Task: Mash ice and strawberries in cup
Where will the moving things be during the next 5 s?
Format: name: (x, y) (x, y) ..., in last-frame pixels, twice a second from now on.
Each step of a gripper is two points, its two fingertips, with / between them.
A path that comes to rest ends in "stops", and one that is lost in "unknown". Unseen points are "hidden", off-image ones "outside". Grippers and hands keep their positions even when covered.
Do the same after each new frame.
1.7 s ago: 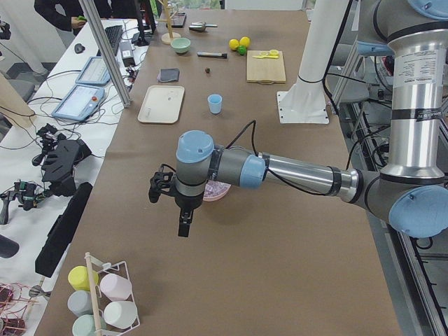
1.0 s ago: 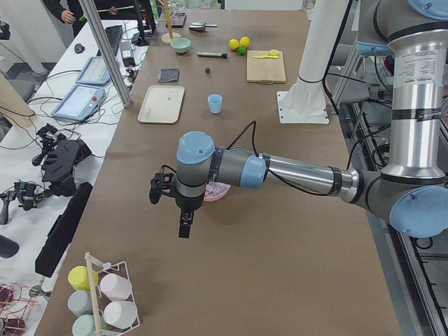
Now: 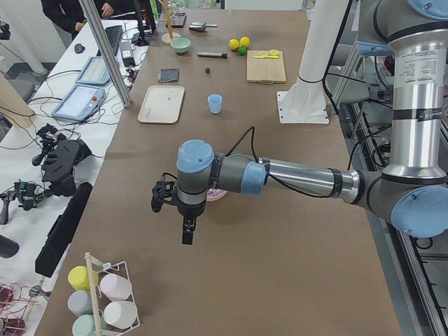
robot's left gripper: (188, 243)/(191, 218) (190, 240)/(193, 215) (190, 237)/(194, 212) (187, 231)/(192, 207) (184, 235)/(190, 211) (187, 225)/(193, 201) (191, 219)/(197, 195) (187, 205)/(195, 183) (189, 187)/(196, 167) (196, 181)/(202, 164) (200, 180)/(206, 165)

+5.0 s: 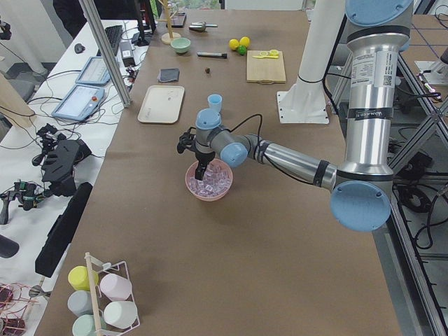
robot's left gripper: (200, 180)/(206, 165) (195, 182)/(202, 168) (196, 185)/(203, 171) (197, 186)/(205, 172) (200, 190)/(207, 175) (201, 190)/(208, 175) (200, 189)/(207, 176) (201, 188)/(206, 178) (201, 188)/(206, 178) (202, 185)/(204, 181) (203, 182)/(203, 182)

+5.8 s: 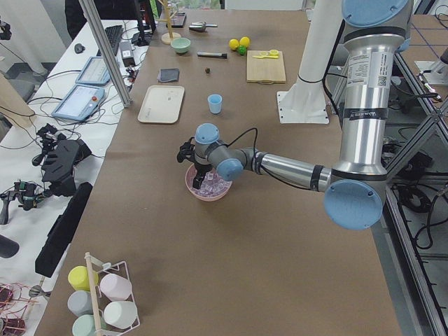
clear ice cube: (194, 183) (194, 183) (194, 183) (194, 182) (194, 181) (194, 179) (194, 173) (194, 141) (198, 105) (212, 97) hidden
robot's left gripper: (198, 188)/(206, 172) (195, 187)/(203, 172) (194, 187)/(201, 173) (194, 185)/(200, 174) (196, 182)/(199, 178) (197, 181)/(199, 177) (196, 175)/(198, 171) (189, 146)/(191, 141) (200, 101)/(201, 97) (212, 96)/(212, 92) (212, 97)/(213, 92)

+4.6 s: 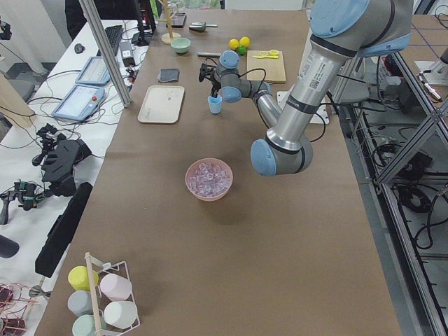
robot's left gripper: (212, 96)/(213, 92) (213, 98)/(214, 91) (212, 99)/(214, 85) (203, 108)/(208, 95) (199, 144)/(207, 132) (190, 177)/(199, 164) (191, 184)/(199, 170) (195, 186)/(201, 172) (199, 190)/(205, 176) stops

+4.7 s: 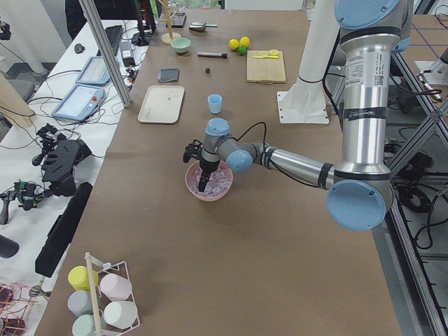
robot's left gripper: (201, 192)/(206, 179) (203, 191)/(208, 178) (204, 193)/(209, 180) (204, 191)/(208, 182) (203, 188)/(205, 185) (198, 186)/(198, 186) (196, 183)/(197, 180) (196, 186)/(200, 175) (201, 187)/(205, 176) (203, 189)/(206, 179) (204, 189)/(208, 179)

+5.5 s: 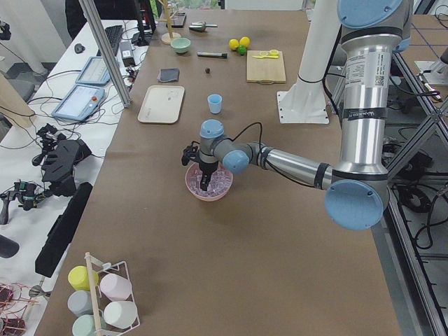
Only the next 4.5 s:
clear ice cube: (204, 190) (204, 190) (204, 190) (204, 190) (204, 190) (204, 190) (204, 191) (204, 191) (204, 191) (201, 179)

